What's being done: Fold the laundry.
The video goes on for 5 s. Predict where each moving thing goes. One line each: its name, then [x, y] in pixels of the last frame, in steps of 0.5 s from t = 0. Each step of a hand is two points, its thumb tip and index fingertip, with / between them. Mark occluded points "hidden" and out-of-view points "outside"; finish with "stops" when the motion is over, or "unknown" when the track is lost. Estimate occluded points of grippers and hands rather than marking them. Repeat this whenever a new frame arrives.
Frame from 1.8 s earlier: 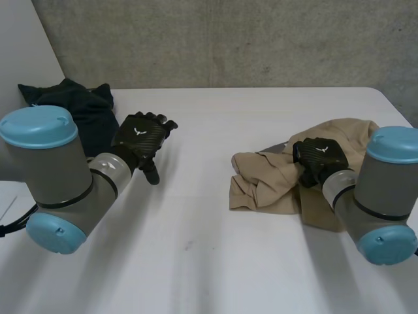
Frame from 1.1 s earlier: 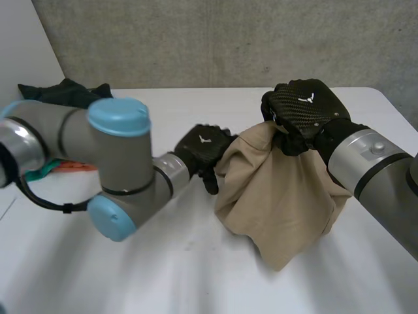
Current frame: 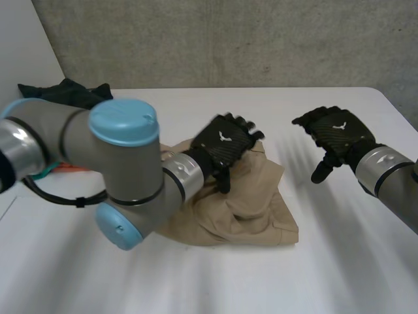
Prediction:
khaki shorts: [210, 194] [210, 194] [216, 163] [221, 144] [224, 173] [229, 175] [237, 163] [238, 128] [225, 74] [221, 136] [227, 182]
left gloved robot hand: [224, 190]/[263, 136] [146, 192]/[182, 144] [151, 127]/[171, 95] [153, 89]/[161, 65] [140, 157]/[158, 109] [149, 202]/[168, 146] [161, 207]/[175, 161] [139, 149]/[148, 130] outside [140, 183]/[152, 166] [121, 292]/[143, 270]
right gloved robot hand: [315, 180]/[294, 122] [281, 258]/[253, 198] [293, 149]/[278, 110] [299, 77]/[292, 51] [284, 150]/[263, 103] [277, 159]/[259, 119] [285, 132]/[277, 113] [310, 88]/[302, 76] [305, 29]/[300, 24] [295, 158]/[285, 142] [334, 252]/[310, 231]

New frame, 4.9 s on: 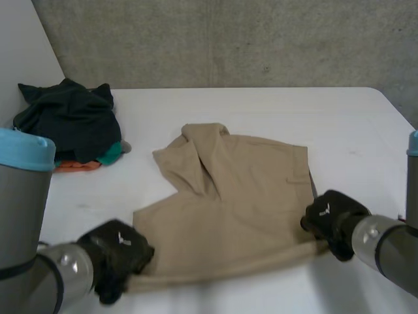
khaki shorts: [225, 208] [236, 76] [224, 113] [221, 197] [216, 218] [215, 219] [215, 219] [215, 219] [214, 218] [214, 218] [199, 207]
left gloved robot hand: [121, 292]/[143, 270] outside [142, 140]/[152, 124] [131, 275]/[159, 245] [147, 204]/[176, 170] [144, 176]/[167, 149] [134, 175]/[150, 156] [165, 172]/[189, 139] [170, 172]/[192, 152] [172, 173]/[193, 156] [134, 173]/[145, 152]
right gloved robot hand: [334, 252]/[310, 231] outside [295, 143]/[285, 124] [327, 231]/[305, 209] [326, 242]/[304, 219] [323, 240]/[301, 216] [321, 241]/[300, 217] [321, 241]/[301, 218] [321, 241]/[300, 217] [321, 241]/[301, 218] [317, 243]/[295, 220]

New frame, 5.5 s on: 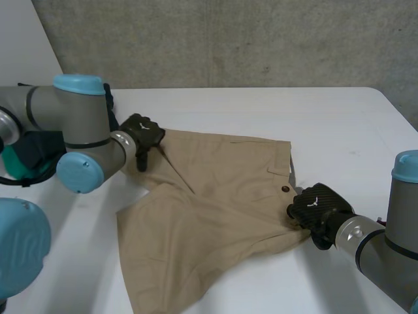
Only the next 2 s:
khaki shorts: [198, 205] [198, 206] [198, 207] [195, 204] [201, 196]
left gloved robot hand: [142, 169]/[163, 135] [139, 172]/[160, 145] [118, 177]/[137, 154] [97, 184]/[119, 139] [146, 313]/[175, 245]
right gloved robot hand: [317, 243]/[296, 220] [320, 242]/[298, 219] [322, 241]/[300, 217] [297, 224]/[270, 199] [291, 186]/[280, 167]

